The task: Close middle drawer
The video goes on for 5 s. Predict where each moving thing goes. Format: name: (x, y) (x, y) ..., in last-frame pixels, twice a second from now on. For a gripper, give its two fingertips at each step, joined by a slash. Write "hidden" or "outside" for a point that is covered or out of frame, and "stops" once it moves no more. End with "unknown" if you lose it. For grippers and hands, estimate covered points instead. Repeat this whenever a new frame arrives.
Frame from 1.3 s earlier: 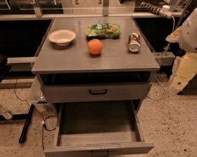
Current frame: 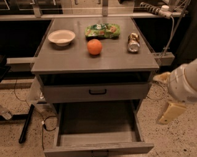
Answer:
robot gripper with yellow fingers: (154, 78)/(159, 122) (145, 105)/(148, 123) (143, 116)/(143, 120) (142, 118)/(143, 121) (139, 122)/(140, 126) (136, 133)/(136, 137) (132, 143)/(133, 147) (128, 148)/(129, 152) (125, 151)/(126, 154) stops

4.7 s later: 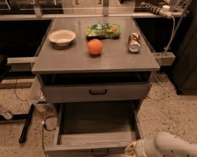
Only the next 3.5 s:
gray drawer with black handle: (98, 129) (98, 129) (98, 129) (98, 121) (98, 112) (97, 108) stops
robot gripper with yellow fingers: (125, 150)/(125, 154) (125, 149)/(126, 155) (125, 148)/(127, 156) (125, 137)/(126, 154) (123, 128)/(124, 144) (122, 126)/(123, 130) (123, 119)/(123, 132) (124, 115)/(123, 138)

